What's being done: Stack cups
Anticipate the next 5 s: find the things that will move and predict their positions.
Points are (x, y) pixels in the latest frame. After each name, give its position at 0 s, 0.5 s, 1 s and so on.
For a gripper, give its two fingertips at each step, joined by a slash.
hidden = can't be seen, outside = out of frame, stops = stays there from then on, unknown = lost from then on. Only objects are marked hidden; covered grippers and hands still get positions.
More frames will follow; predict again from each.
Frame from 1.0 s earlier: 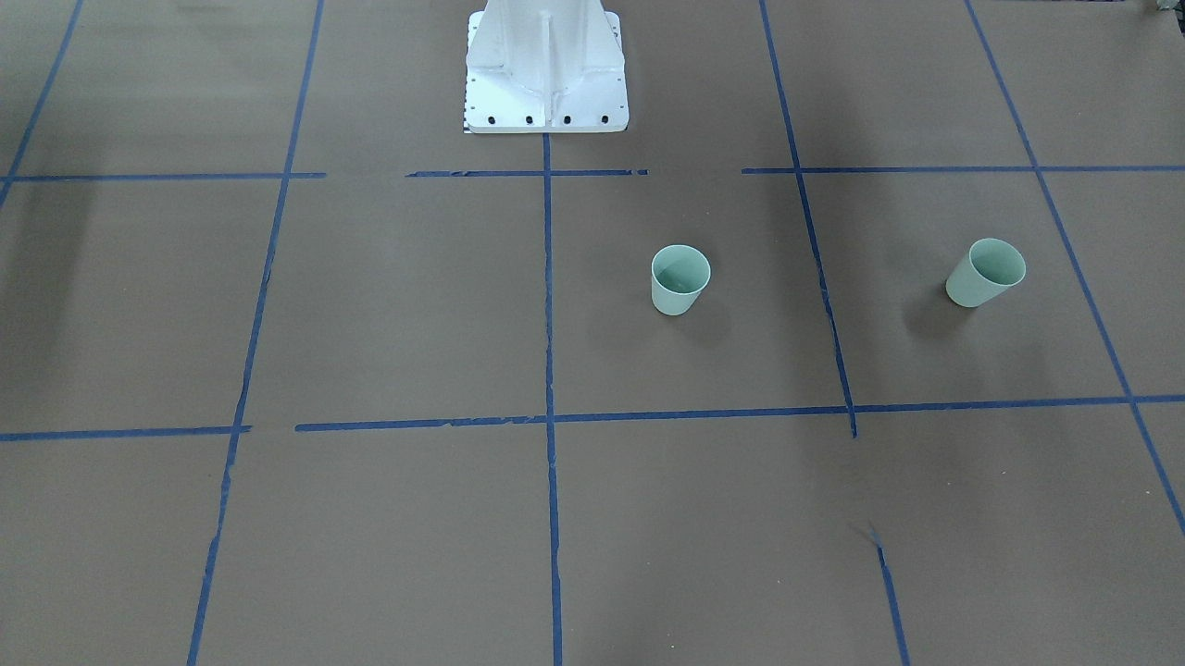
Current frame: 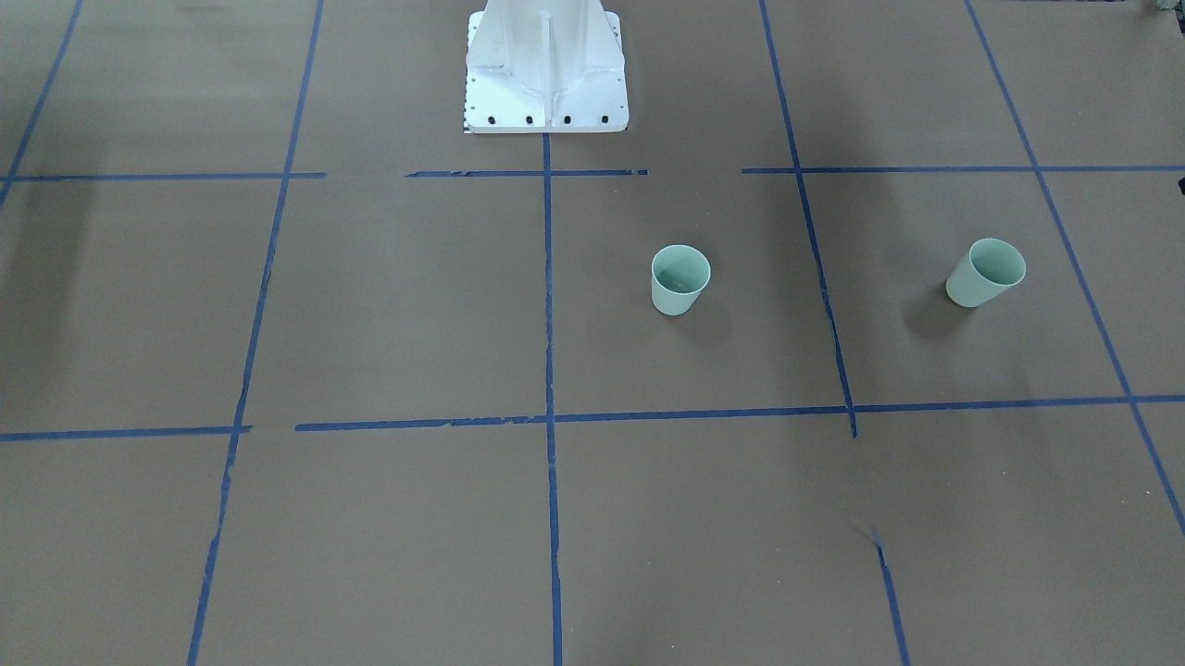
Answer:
mint green cup: (985, 272) (985, 272) (985, 272) (984, 271) (977, 267) (924, 263) (824, 259) (713, 243) (700, 252) (689, 261) (683, 266)
robot's left gripper: outside/(1183, 191) (1171, 232)/(1107, 226) (1080, 266)/(1023, 265) (1034, 267)/(995, 267) (1010, 267)/(1008, 267) (985, 247)/(984, 247) (847, 250)/(845, 250) (739, 232)/(738, 232) (722, 230)/(721, 231) (733, 223)/(702, 236) (762, 215)/(705, 234)

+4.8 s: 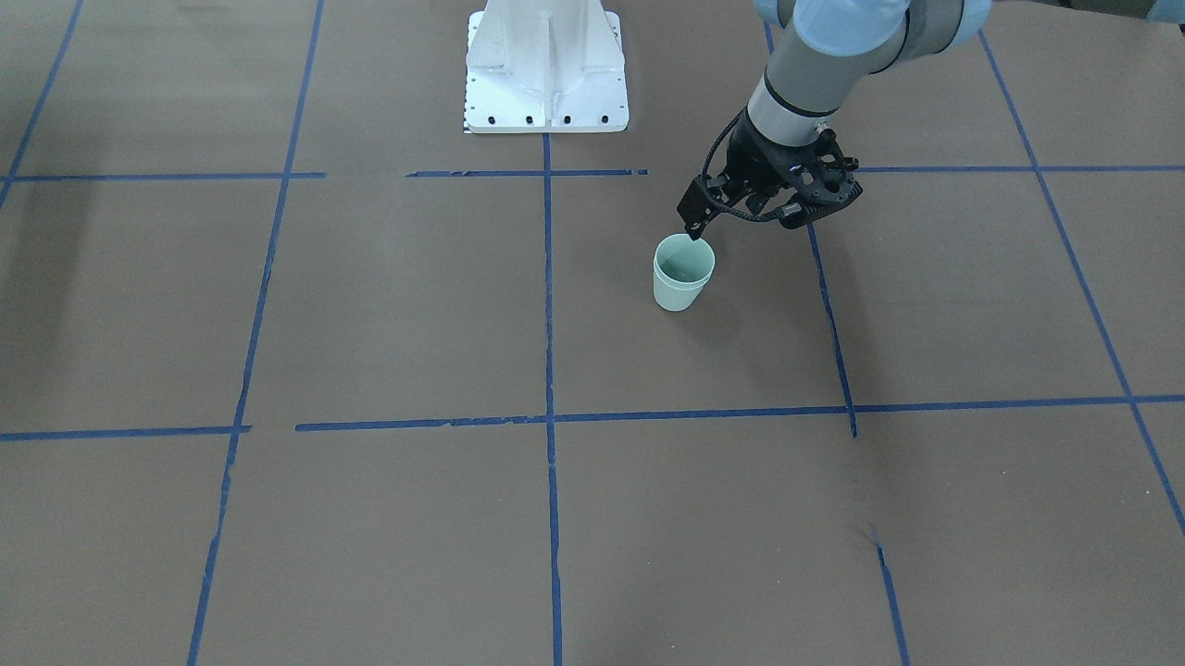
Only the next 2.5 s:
robot's left gripper: (747, 214)/(693, 235) (812, 229)/(751, 240) (993, 250)/(924, 246) outside/(1126, 221) outside outside

